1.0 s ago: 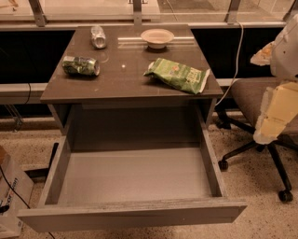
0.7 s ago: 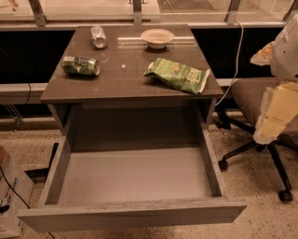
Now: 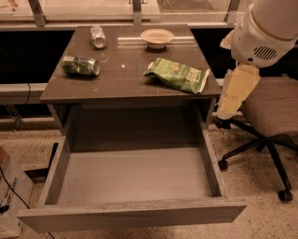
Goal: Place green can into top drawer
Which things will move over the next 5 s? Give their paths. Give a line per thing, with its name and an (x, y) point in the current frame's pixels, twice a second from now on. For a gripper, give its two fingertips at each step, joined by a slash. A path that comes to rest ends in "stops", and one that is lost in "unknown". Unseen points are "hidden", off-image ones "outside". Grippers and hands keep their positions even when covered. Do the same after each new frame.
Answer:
robot gripper with yellow fingers: (222, 117)/(221, 45) (213, 116)/(215, 46) (183, 111)/(189, 48) (152, 103)/(160, 48) (127, 93)/(137, 46) (118, 87)/(129, 43) (108, 83)/(119, 42) (97, 80)/(108, 43) (86, 77)/(98, 44) (80, 77)/(95, 45) (79, 75)/(92, 49)

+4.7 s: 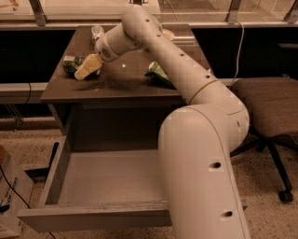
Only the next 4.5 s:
green can: (81, 66) (83, 65) (84, 63) (88, 67) (87, 80) (95, 103) (102, 126) (114, 137) (126, 148) (134, 155)
robot gripper with yellow fingers: (78, 77)/(94, 45) (80, 73)/(91, 50) (81, 70)/(88, 56) (86, 74)/(92, 58) (87, 89)/(94, 70) (96, 113)/(101, 92) (104, 137)/(108, 113) (117, 147)/(119, 124) (129, 157)/(131, 135) (137, 163)/(138, 142)

